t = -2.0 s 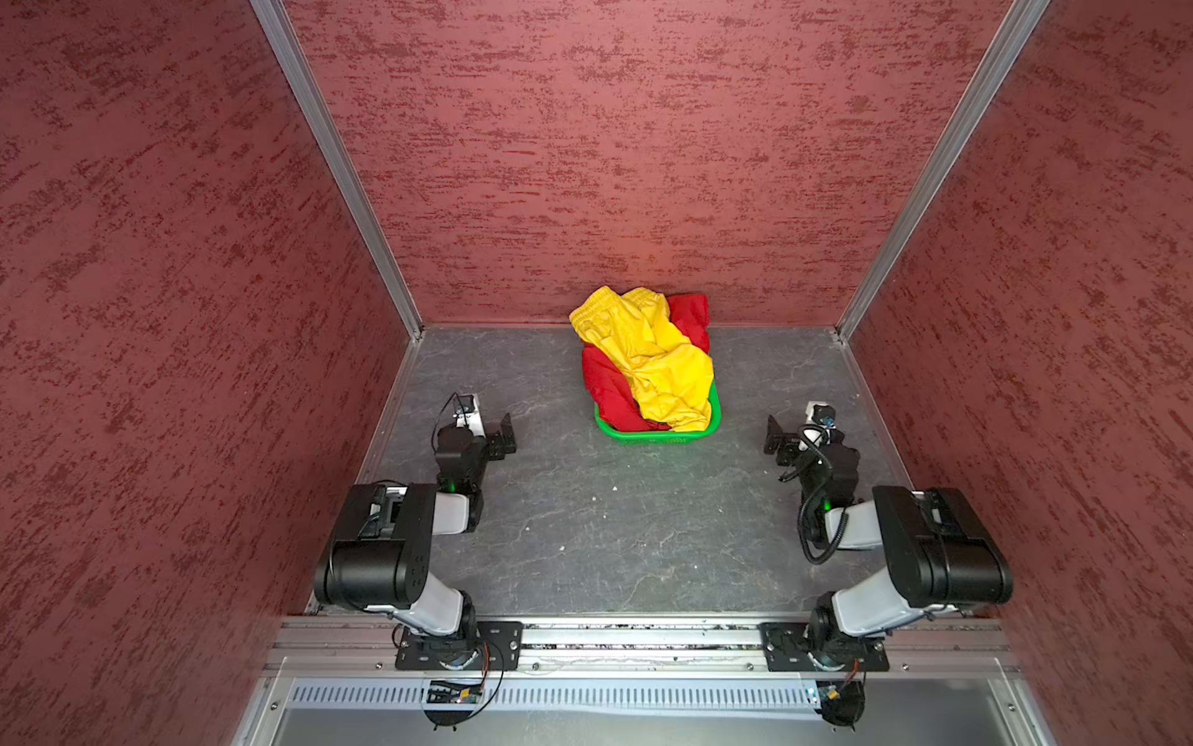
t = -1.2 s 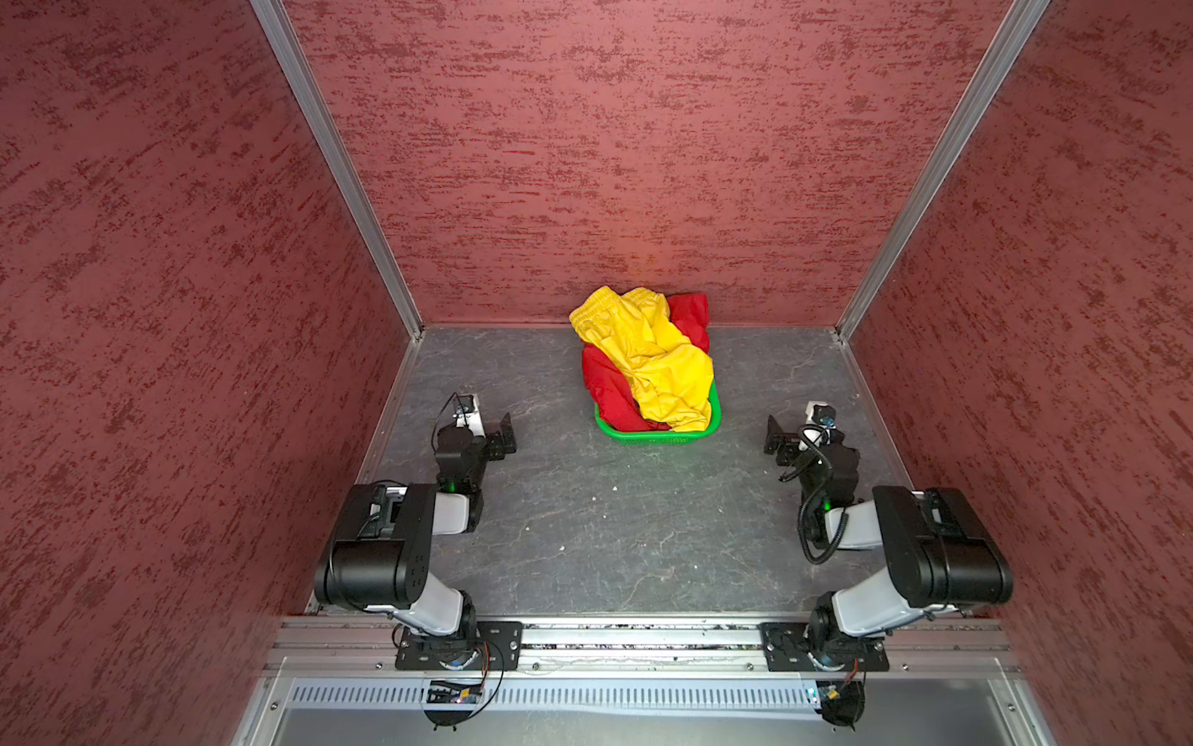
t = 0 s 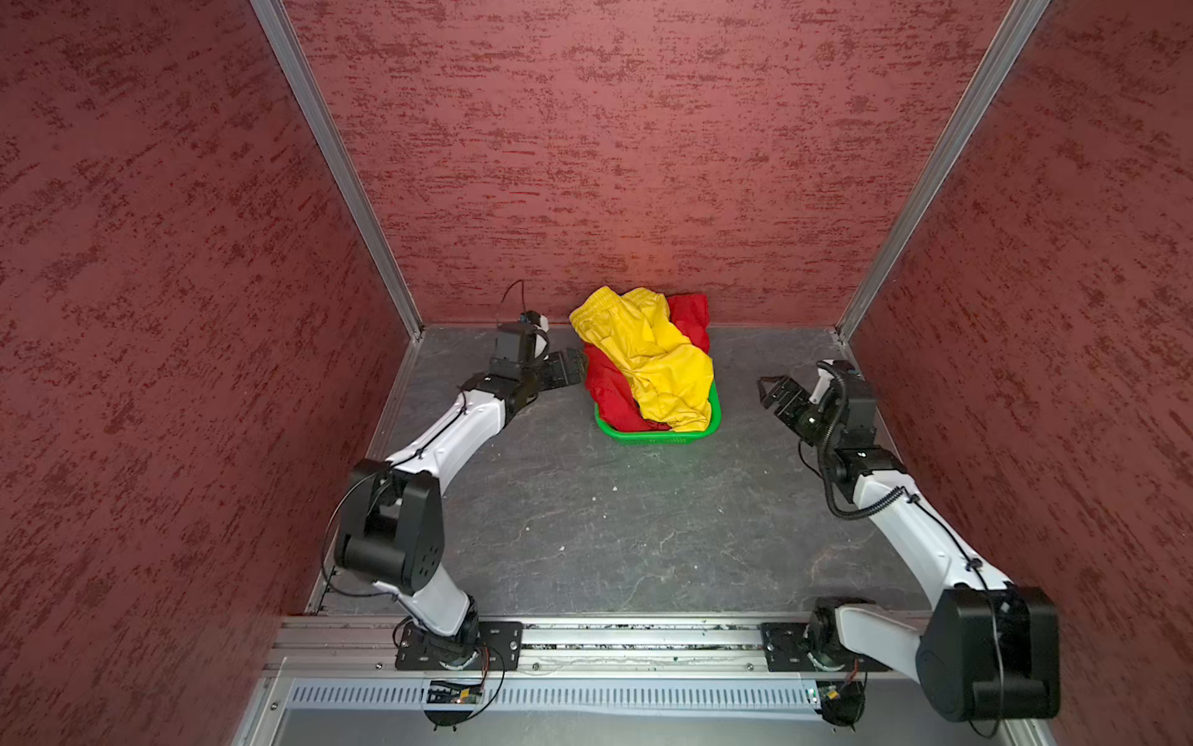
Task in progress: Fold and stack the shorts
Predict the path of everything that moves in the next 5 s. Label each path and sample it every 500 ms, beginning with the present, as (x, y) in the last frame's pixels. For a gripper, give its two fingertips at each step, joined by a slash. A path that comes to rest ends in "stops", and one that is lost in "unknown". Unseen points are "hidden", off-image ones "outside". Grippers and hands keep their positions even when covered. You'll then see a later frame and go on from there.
yellow shorts: (649, 354) (664, 351) (675, 345) (675, 345) (703, 347) (770, 357) (803, 366) (803, 367) (813, 360) (834, 340) (730, 303)
red shorts: (647, 366) (664, 362) (680, 356) (680, 356) (708, 358) (772, 367) (802, 373) stops
green plastic basket: (654, 388) (669, 384) (692, 379) (692, 379) (719, 383) (782, 395) (811, 401) stops
robot's left gripper: (548, 368)/(586, 360) (621, 389)/(653, 376) (584, 387)/(615, 369) (510, 419)/(541, 393) (509, 420)/(539, 394) (514, 419)/(544, 393) (516, 414)/(545, 389) (520, 404)/(550, 380) (516, 403)/(547, 379) (513, 364)/(545, 343) (488, 351)/(522, 328)
robot's right gripper: (760, 380)/(788, 404) (759, 398)/(781, 427) (715, 368)/(749, 389) (635, 387)/(673, 394) (660, 404)/(685, 415) (726, 399)/(746, 418) (777, 352)/(809, 375) (810, 371)/(831, 397) (829, 356)/(829, 356) (867, 244)/(868, 244) (728, 161)/(728, 161)

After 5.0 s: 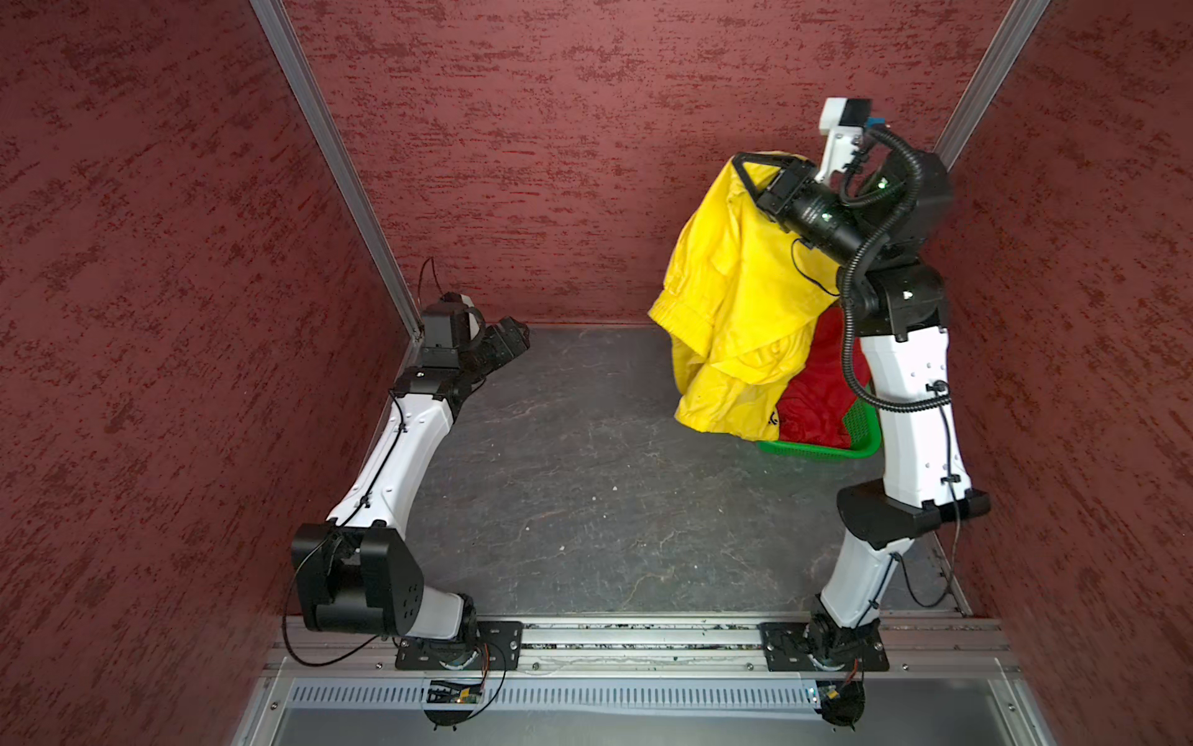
yellow shorts: (740, 297) (591, 401) (591, 415) (591, 418) (591, 418) (591, 418) (589, 418) (583, 417) (561, 416) (569, 416) (573, 413)
robot's left gripper: (491, 352)/(525, 329) (469, 370)/(505, 346) (483, 396)/(520, 374) (488, 409)/(522, 385) (487, 446)/(514, 418) (472, 448)/(495, 425) (475, 437)/(493, 420) (485, 423)/(486, 422) (471, 386)/(472, 385) (476, 400)/(477, 399) (476, 400)/(478, 399)
robot's right gripper: (743, 157)/(743, 157) (637, 291)/(650, 300) (715, 403)/(734, 413) (729, 385)/(750, 395) (595, 420)/(618, 417) (582, 441)/(606, 430) (582, 448)/(606, 435) (602, 436)/(602, 436) (596, 407)/(613, 401) (545, 463)/(566, 448) (561, 466)/(584, 449)

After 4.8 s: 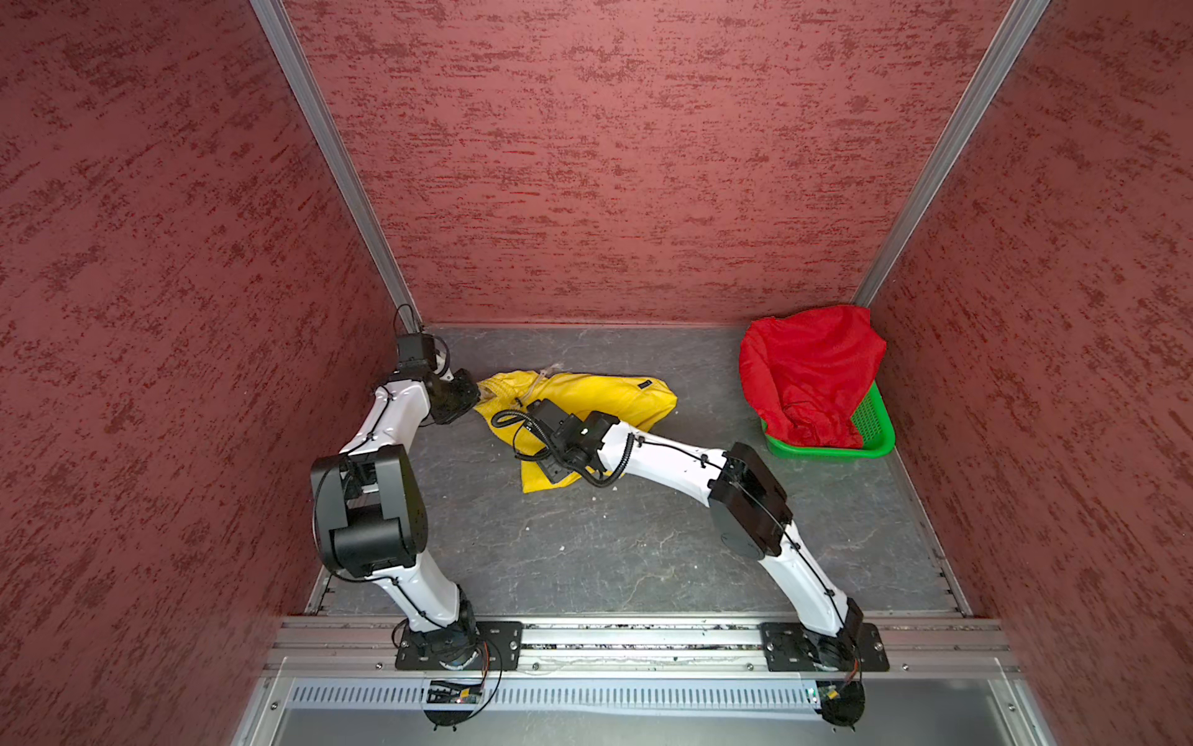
yellow shorts: (569, 416) (580, 409) (569, 403) (581, 393) (594, 383) (603, 383) (606, 398) (609, 413) stops
robot's left gripper: (476, 400)/(477, 399) (477, 401)/(478, 400) (468, 361)/(469, 360) (475, 289)/(477, 289) (466, 283)/(468, 284) (493, 235)/(494, 235) (511, 383)/(513, 383) (525, 473)/(543, 473) (506, 480)/(543, 467) (511, 461)/(540, 443) (524, 444)/(547, 428)
robot's right gripper: (551, 461)/(574, 445) (581, 462)/(591, 456) (630, 377)/(631, 376) (676, 280)/(678, 280) (708, 264)/(710, 264) (692, 220)/(693, 220) (703, 373)/(704, 373) (702, 465)/(707, 466) (683, 439)/(699, 442) (666, 470)/(683, 472) (672, 410)/(689, 415)

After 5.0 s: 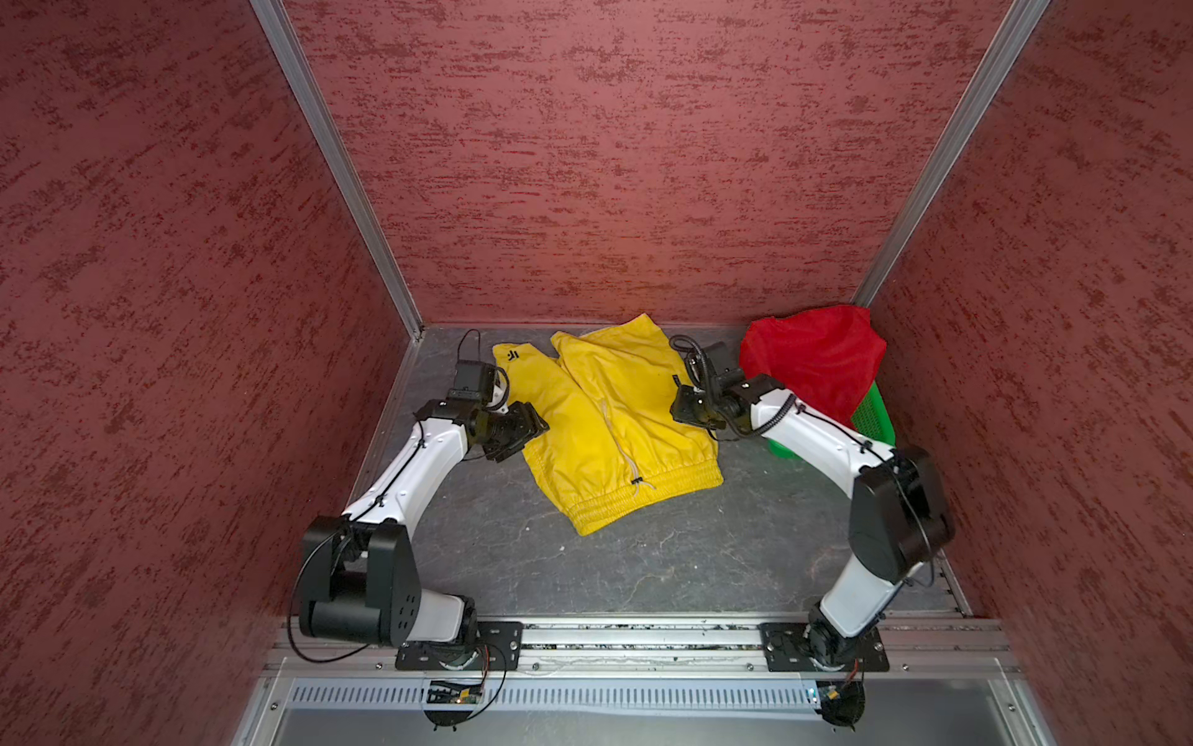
robot's left gripper: (524, 444)/(547, 428) (548, 447)/(567, 434) (544, 488)/(564, 476) (538, 460)/(558, 446) (535, 458)/(552, 444) (523, 482)/(539, 464) (522, 473)/(540, 455) (522, 477)/(540, 458) (507, 481)/(525, 460) (483, 506)/(498, 480) (488, 508)/(500, 486)
robot's right gripper: (672, 410)/(689, 415) (663, 463)/(680, 468) (674, 422)/(690, 426) (692, 399)/(708, 405) (621, 474)/(637, 477) (665, 467)/(682, 472) (708, 461)/(725, 477) (715, 468)/(725, 492) (719, 478)/(720, 480) stops

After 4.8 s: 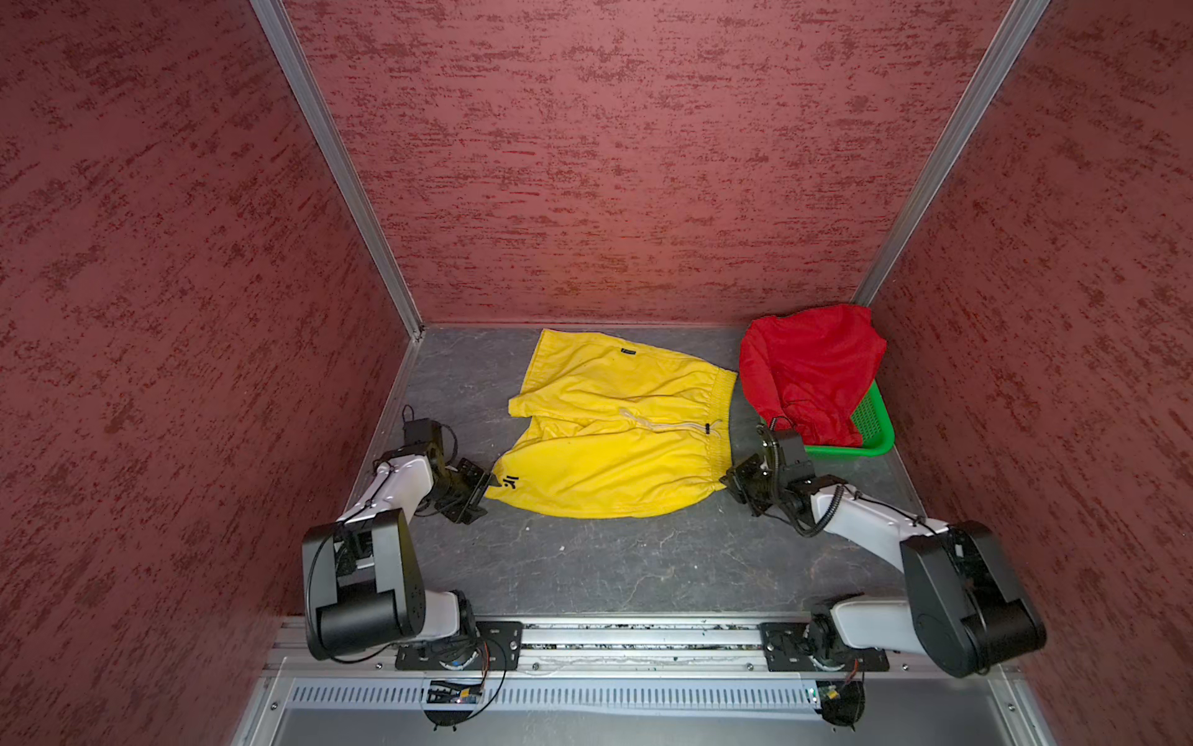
yellow shorts: (617, 425) (618, 401) (619, 377) (621, 352) (611, 364) (601, 375) (595, 395) (602, 438) (603, 439) (600, 424) (597, 410)
robot's left gripper: (486, 511)/(500, 486) (496, 492)/(498, 489) (457, 390)/(458, 388) (388, 313)/(390, 311) (404, 300)/(406, 299) (389, 253)/(390, 251) (452, 462)/(453, 460) (454, 489)/(455, 488) (457, 433)/(459, 432) (466, 376)/(468, 375) (489, 343)/(491, 342)
robot's right gripper: (721, 480)/(722, 482) (722, 477)/(723, 479) (736, 375)/(737, 377) (772, 283)/(773, 284) (708, 247)/(709, 248) (701, 252)/(702, 253) (702, 443)/(704, 444) (725, 518)/(727, 520) (730, 487)/(732, 489) (719, 442)/(721, 444) (720, 422)/(722, 424)

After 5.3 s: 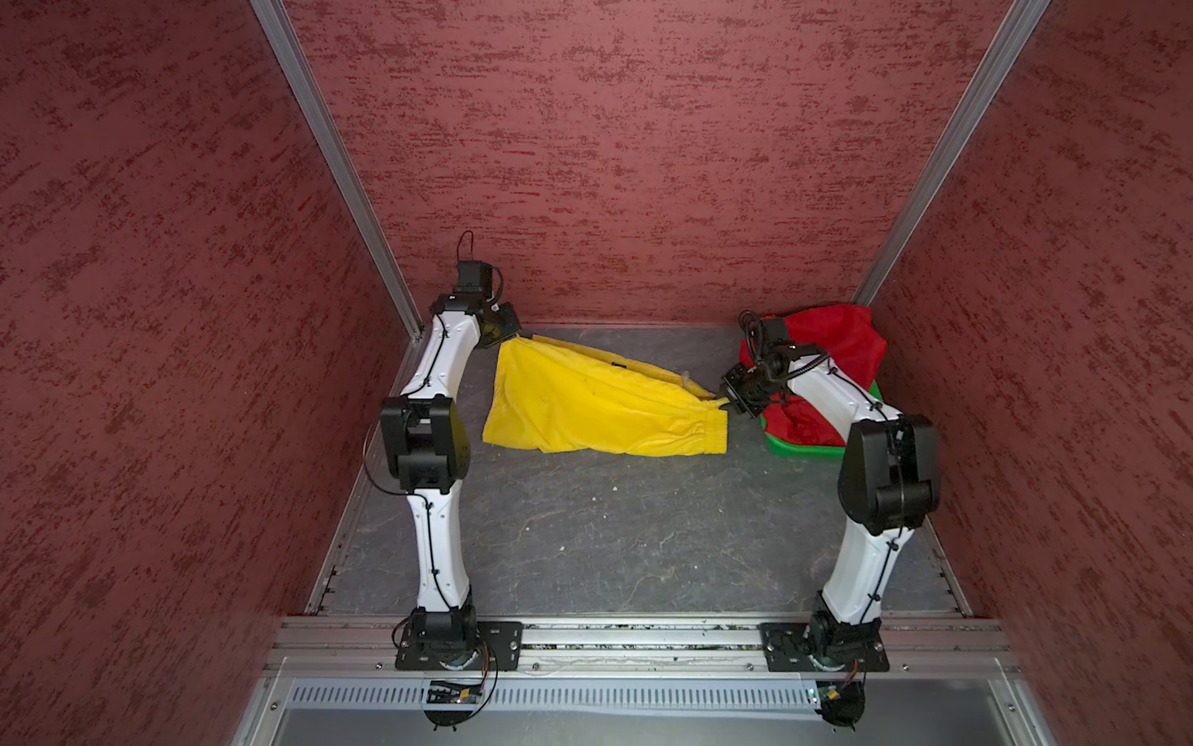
yellow shorts: (595, 401) (596, 401) (598, 401) (610, 438) (615, 448) (619, 453) (623, 457) (621, 455) (614, 449) (613, 438) (619, 433)
robot's left gripper: (505, 333)/(511, 331) (502, 361)/(537, 343) (529, 417)/(565, 398) (513, 475)/(551, 452) (493, 446)/(526, 420) (518, 406)/(542, 394) (529, 395)/(553, 391) (540, 410)/(541, 410) (542, 367)/(543, 368) (552, 346)/(553, 346) (553, 353)/(560, 353)
robot's right gripper: (718, 398)/(723, 405) (726, 347)/(737, 359) (669, 419)/(679, 427) (688, 462)/(699, 470) (678, 422)/(692, 427) (665, 440)/(678, 445) (666, 453)/(680, 459) stops

